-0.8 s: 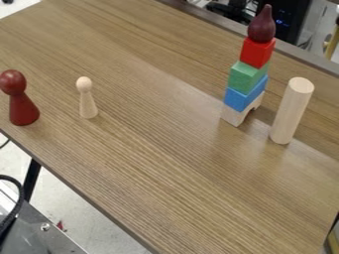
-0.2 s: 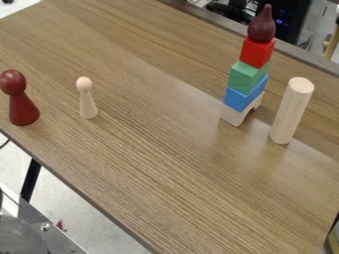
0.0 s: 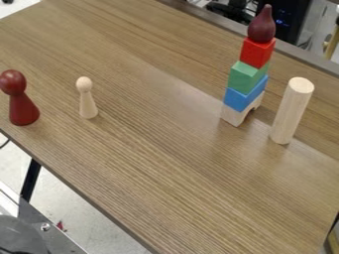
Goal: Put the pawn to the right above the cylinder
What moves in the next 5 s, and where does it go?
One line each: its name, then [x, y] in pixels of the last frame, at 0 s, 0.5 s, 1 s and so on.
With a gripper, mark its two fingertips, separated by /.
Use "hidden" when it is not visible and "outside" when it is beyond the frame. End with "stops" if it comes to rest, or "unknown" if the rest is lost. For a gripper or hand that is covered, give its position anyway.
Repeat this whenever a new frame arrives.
dark red wooden pawn: [20, 99] [20, 99] [20, 99] [20, 99] [20, 99] [20, 99] [20, 99] [21, 99] [26, 77] hidden hidden
black robot gripper: outside outside [0, 5]/[51, 2] [0, 33]/[40, 29] [0, 61]/[29, 56] [0, 79]/[27, 73] [0, 83]/[30, 77] [0, 84]/[30, 80] [3, 61]/[35, 59] outside outside

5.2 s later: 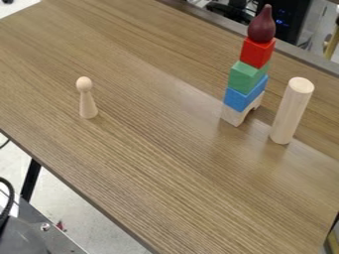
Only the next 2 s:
dark red wooden pawn: hidden hidden [297, 0] [306, 8] [312, 27]

